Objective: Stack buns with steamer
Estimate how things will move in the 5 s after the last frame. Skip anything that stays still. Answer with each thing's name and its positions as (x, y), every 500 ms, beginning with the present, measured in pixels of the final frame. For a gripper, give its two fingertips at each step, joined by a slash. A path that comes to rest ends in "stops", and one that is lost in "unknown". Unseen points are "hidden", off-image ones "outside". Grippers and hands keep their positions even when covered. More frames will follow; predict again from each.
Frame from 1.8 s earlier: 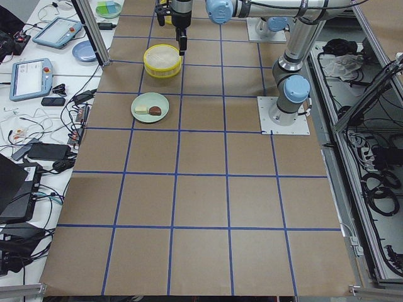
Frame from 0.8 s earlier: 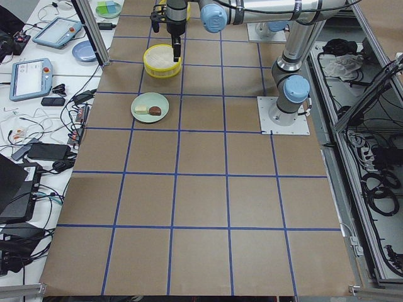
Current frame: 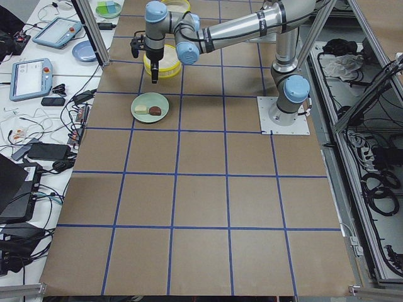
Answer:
pale yellow bun: (141, 110) (141, 110) (141, 110) (140, 110) (142, 88) (144, 66) (149, 65) (155, 64) (160, 63) hidden hidden
yellow steamer tray: (174, 11) (174, 11) (174, 11) (174, 11) (175, 9) (175, 6) (173, 8) (171, 10) (169, 12) (167, 32) (166, 38)
left gripper: (154, 83)/(155, 76) (148, 102)/(149, 95) (146, 113)/(147, 105) (145, 113)/(145, 107) (146, 91)/(147, 85) (148, 68)/(149, 63) (150, 71)/(150, 65) (152, 74)/(152, 68) (154, 77)/(154, 70) (153, 99)/(153, 93) (153, 106)/(153, 99)
right gripper: outside outside (176, 2)/(176, 0) (176, 4)/(176, 1) outside outside outside outside (173, 4)/(173, 1) (174, 24)/(174, 20) (173, 29)/(173, 26)

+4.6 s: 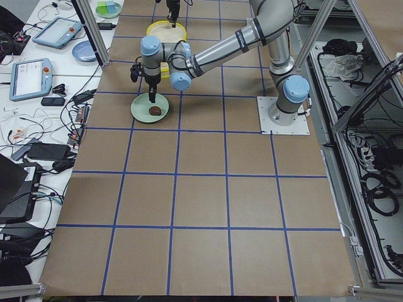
brown bun: (155, 111) (154, 111) (154, 111) (153, 111) (147, 104) (142, 95) (142, 82) (144, 71) (145, 63) (147, 57) (159, 46)
yellow steamer tray: (166, 35) (165, 38) (165, 42) (164, 45) (163, 47) (162, 50) stops
left gripper: (152, 103)/(153, 96) (153, 106)/(153, 100) (153, 110)/(153, 104) (154, 114)/(154, 107) (148, 107)/(149, 101) (144, 98)/(145, 93) (145, 85)/(146, 79) (147, 74)/(147, 69) (148, 66)/(149, 60) (150, 61)/(150, 55) (161, 49)/(162, 44)
right gripper: (174, 27)/(174, 23) (173, 30)/(173, 26) (172, 32)/(172, 29) (171, 35)/(171, 31) (169, 37)/(169, 33) (168, 39)/(168, 35) (168, 41)/(168, 37) (168, 42)/(168, 37) (167, 42)/(167, 37) (169, 31)/(169, 26) outside

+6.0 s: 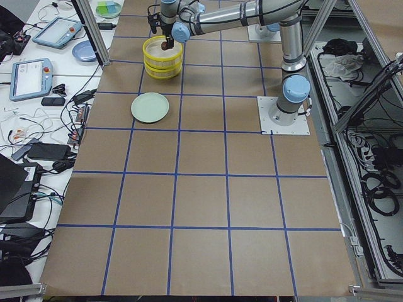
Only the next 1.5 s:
left gripper: (169, 48)/(170, 43) (165, 52)/(166, 46) (161, 55)/(162, 49) (159, 58)/(160, 52)

